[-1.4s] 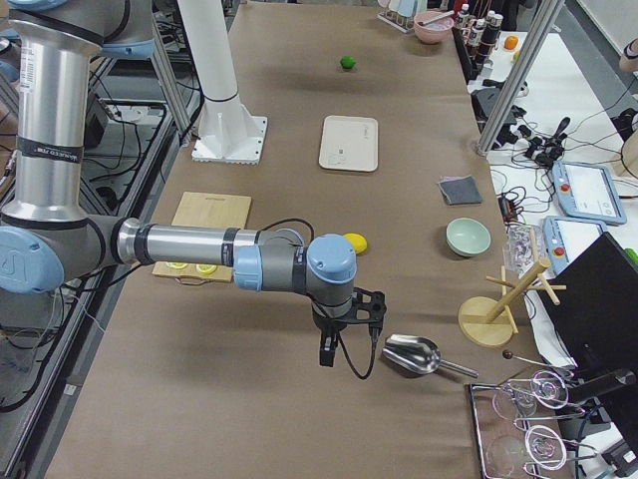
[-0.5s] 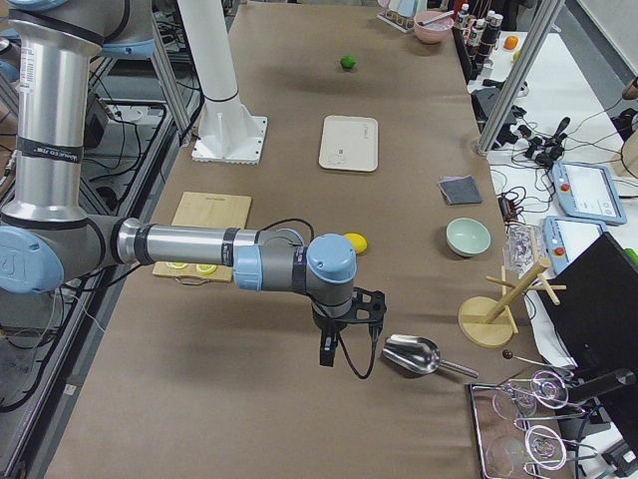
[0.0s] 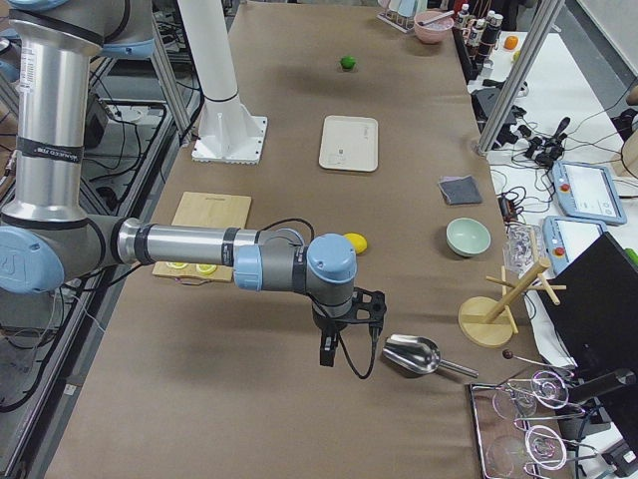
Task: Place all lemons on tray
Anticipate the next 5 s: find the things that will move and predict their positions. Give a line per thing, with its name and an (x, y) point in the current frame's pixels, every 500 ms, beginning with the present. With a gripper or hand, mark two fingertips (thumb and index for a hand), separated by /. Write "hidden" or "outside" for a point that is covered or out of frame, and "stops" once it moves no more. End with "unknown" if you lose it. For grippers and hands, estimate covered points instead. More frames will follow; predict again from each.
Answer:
yellow lemon: (352, 243) hidden hidden hidden hidden (352, 243) (352, 243) (352, 243) (353, 242) (361, 225) (369, 209)
green lime: (348, 62) (348, 62) (348, 62) (348, 62) (348, 62) (348, 62) (347, 61) (347, 60) (347, 59) (355, 52) (362, 44)
left gripper: (326, 365)/(328, 354) (337, 347)/(339, 336) (347, 329)/(349, 318) (356, 307)/(358, 297) (360, 278)/(362, 269) (362, 253)/(364, 243) (358, 254)/(360, 243) (354, 255)/(356, 242) (351, 254)/(353, 239) (359, 236)/(361, 222) (366, 218)/(368, 205)
right gripper: outside outside outside (353, 44)/(355, 39) (352, 52)/(354, 48) (351, 60)/(353, 55) (350, 61)/(351, 55) (349, 61)/(350, 55) (349, 61)/(350, 54) (357, 54)/(358, 47) (365, 46)/(366, 40)

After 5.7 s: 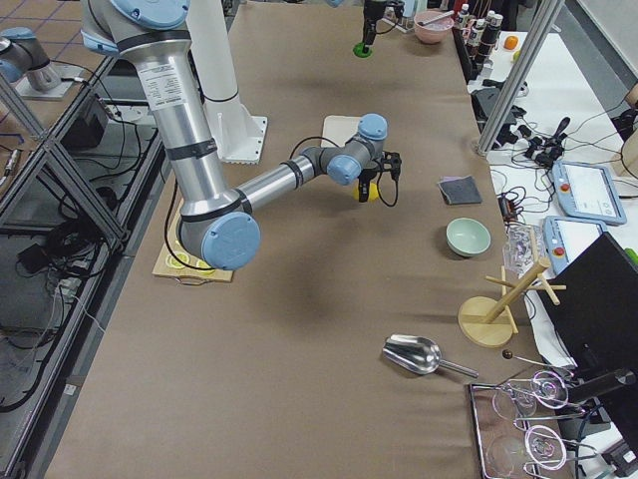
yellow lemon: (366, 192) (356, 158) (354, 150) hidden hidden hidden hidden hidden (353, 148) stops
green lime: (362, 50) (344, 76) (340, 88) (342, 99) (347, 110) (352, 121) stops
left gripper: (363, 201)/(365, 188) (352, 166)/(355, 155) (348, 157)/(351, 147) (348, 167)/(352, 158) (353, 191)/(356, 181) (357, 214)/(359, 204) (351, 257)/(353, 247) (343, 305)/(345, 294) (336, 347)/(338, 337) stops
right gripper: (365, 53)/(366, 46) (348, 79)/(349, 71) (344, 91)/(345, 83) (346, 101)/(346, 93) (351, 111)/(351, 103) (356, 121)/(355, 113) (359, 102)/(359, 95) (362, 76)/(363, 70) (364, 51)/(365, 46) (357, 26)/(359, 21) outside
person's hand: outside (610, 106)/(605, 104) (621, 106)/(616, 104) (625, 106)/(621, 104) (624, 105)/(619, 104) (622, 105)/(617, 104) outside outside outside outside outside

